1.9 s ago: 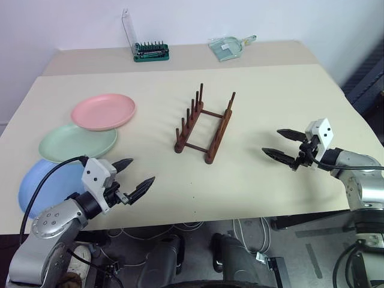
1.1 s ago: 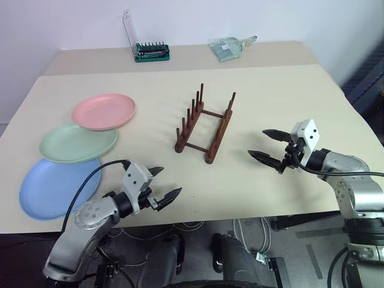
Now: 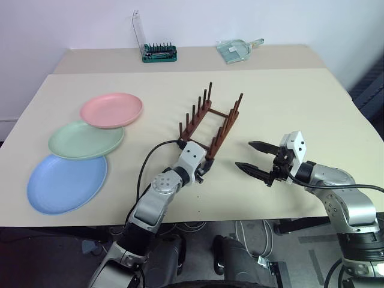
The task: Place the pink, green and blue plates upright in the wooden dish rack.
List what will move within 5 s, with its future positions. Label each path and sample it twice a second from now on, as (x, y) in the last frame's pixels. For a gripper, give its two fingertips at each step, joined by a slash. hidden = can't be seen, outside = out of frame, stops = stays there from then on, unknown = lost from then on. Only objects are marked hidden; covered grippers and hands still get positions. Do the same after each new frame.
wooden dish rack: (211, 125) (220, 131) (225, 140) (227, 145) (227, 137) (227, 131) stops
left gripper: (197, 149)/(214, 157) (197, 156)/(209, 163) (193, 172)/(200, 180) (206, 184)/(210, 192) (203, 164)/(208, 171) (194, 153)/(200, 158) (150, 139)/(158, 139) (105, 125)/(117, 121) (73, 121)/(86, 112) (80, 122)/(88, 115) (86, 123)/(89, 119)
right gripper: (248, 143)/(235, 163) (256, 160)/(242, 179) (263, 164)/(255, 176) (264, 164)/(263, 167) (256, 156)/(255, 158) (254, 152)/(254, 154) (246, 149)/(246, 152) (239, 146)/(238, 149) (232, 144)/(231, 147) stops

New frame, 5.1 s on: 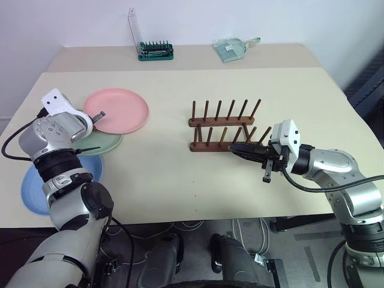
pink plate: (116, 111) (125, 80) (168, 63) (200, 54) (197, 58) (248, 33) (255, 45) (263, 57) (267, 66) (264, 93) (260, 106)
green plate: (85, 137) (82, 136) (81, 136) (75, 138) stops
left gripper: (88, 123)/(89, 120) (92, 88)/(95, 85) (129, 63)/(132, 61) (156, 50)/(160, 49) (128, 35)/(154, 22) (107, 61)/(139, 68) (128, 87)/(155, 101) (149, 113)/(170, 133) (166, 134)/(183, 159) (166, 134)/(182, 159) (164, 131)/(182, 155)
right gripper: (229, 146)/(229, 149) (220, 111)/(214, 129) (198, 93)/(194, 119) (185, 95)/(186, 110) (186, 100)/(187, 105) (239, 56)/(229, 63) (252, 52)/(247, 57) (265, 49)/(265, 51) (275, 43)/(278, 45) (272, 69)/(276, 71) (280, 50)/(284, 51)

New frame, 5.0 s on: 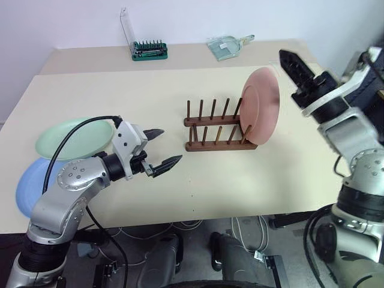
green plate: (74, 139) (73, 139) (73, 138) (73, 137) (92, 100) (118, 50) (165, 47) (163, 52) (163, 58) (180, 53) (209, 63)
left gripper: (164, 131)/(182, 155) (78, 85)/(113, 89) (59, 122)/(82, 119) (40, 158)/(51, 149) (54, 107)/(59, 103) (70, 47)/(75, 43) (116, 32)/(122, 29) (118, 39)/(124, 37) (31, 14)/(65, 6) (40, 49)/(75, 43) (108, 104)/(134, 114)
right gripper: (280, 50)/(284, 51) (239, 43)/(217, 81) (220, 67)/(204, 104) (200, 92)/(191, 127) (191, 83)/(182, 122) (180, 71)/(171, 116) (173, 76)/(168, 115) (169, 98)/(172, 105) (168, 97)/(169, 103) (185, 80)/(183, 85) (211, 71)/(212, 73)

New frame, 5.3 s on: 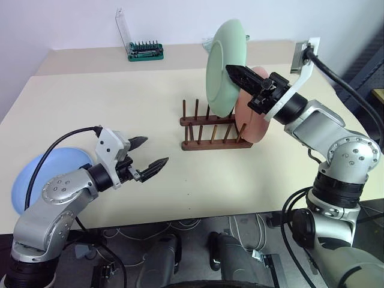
green plate: (226, 68) (229, 80) (227, 98) (227, 103) (228, 105) (230, 106) (229, 106) (230, 106) (227, 105) stops
blue plate: (53, 184) (53, 184) (53, 184) (53, 184) (53, 184) (55, 182) (60, 177) (70, 115) (110, 59) (145, 51) (158, 57)
left gripper: (148, 137)/(169, 157) (150, 137)/(170, 157) (150, 137)/(170, 157) (105, 142)/(126, 149) (48, 148)/(71, 140) (7, 165)/(26, 143) (19, 183)/(28, 174) (28, 128)/(32, 125) (62, 57)/(68, 54) (95, 39)/(102, 36) (94, 36)/(108, 31)
right gripper: (226, 65)/(229, 67) (227, 77)/(230, 77) (224, 86)/(227, 86) (215, 82)/(214, 93) (206, 74)/(199, 100) (196, 70)/(184, 107) (194, 77)/(184, 114) (194, 78)/(184, 115) (183, 72)/(176, 111) (168, 82)/(166, 110) (161, 100)/(162, 111)

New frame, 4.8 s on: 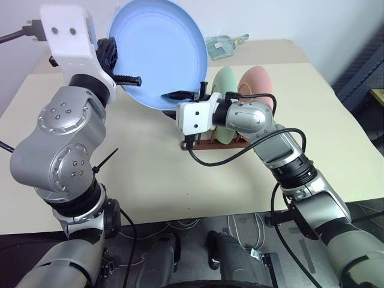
pink plate: (254, 104) (254, 104) (248, 104) (245, 103) (245, 103) (247, 103) (251, 104) (254, 104) (257, 104) (262, 105) (259, 106)
green plate: (225, 105) (225, 105) (220, 104) (217, 104) (217, 104) (223, 105) (232, 107) (235, 107) (237, 107) (235, 107) (227, 106)
blue plate: (158, 55) (158, 61) (155, 34) (155, 53) (179, 72) (186, 91) (188, 107) (190, 107) (191, 107) (195, 106) (195, 106)
left gripper: (107, 40)/(114, 38) (73, 29)/(98, 22) (0, 55)/(16, 42) (106, 140)/(133, 152) (131, 149)/(154, 164) (136, 151)/(159, 167) (139, 151)/(162, 168) (148, 146)/(171, 165) (168, 157)/(186, 180) (168, 158)/(186, 182) (160, 160)/(179, 182)
right gripper: (161, 95)/(162, 111) (161, 106)/(163, 111) (156, 73)/(151, 79) (152, 67)/(157, 65) (174, 65)/(178, 65) (176, 70)/(182, 69) (176, 67)/(184, 66) (206, 58)/(214, 58) (260, 102)/(259, 105) (253, 114)/(252, 117) (247, 115)/(245, 118)

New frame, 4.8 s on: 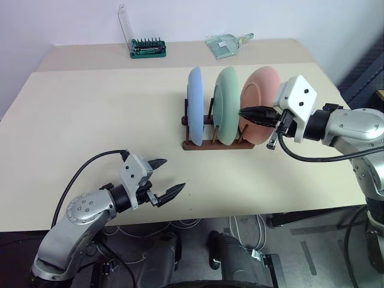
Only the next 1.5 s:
left gripper: (167, 160)/(185, 183) (149, 161)/(168, 181) (131, 161)/(152, 178) (116, 163)/(139, 177)
right gripper: (239, 110)/(238, 113) (257, 121)/(256, 124) (275, 132)/(274, 134) (286, 142)/(284, 144)

